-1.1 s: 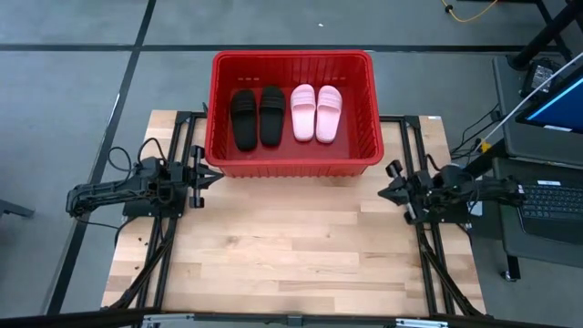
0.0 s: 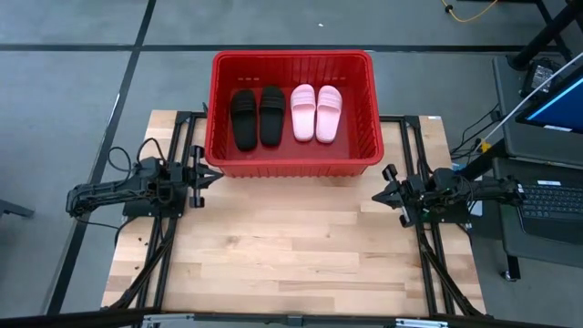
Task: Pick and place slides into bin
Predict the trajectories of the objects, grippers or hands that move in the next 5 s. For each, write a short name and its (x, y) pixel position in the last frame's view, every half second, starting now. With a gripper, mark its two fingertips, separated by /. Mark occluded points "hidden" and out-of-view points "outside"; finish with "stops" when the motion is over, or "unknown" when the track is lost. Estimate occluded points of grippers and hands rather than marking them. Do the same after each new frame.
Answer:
robot's left gripper: (224, 175)/(224, 175) (226, 177)/(226, 177) (227, 174)/(227, 175) (227, 170)/(227, 171) (225, 167)/(225, 167) (221, 163)/(221, 163) (222, 162)/(222, 162) (227, 165)/(227, 165) (229, 164)/(229, 165) (229, 167)/(229, 168) (229, 169)/(229, 169)

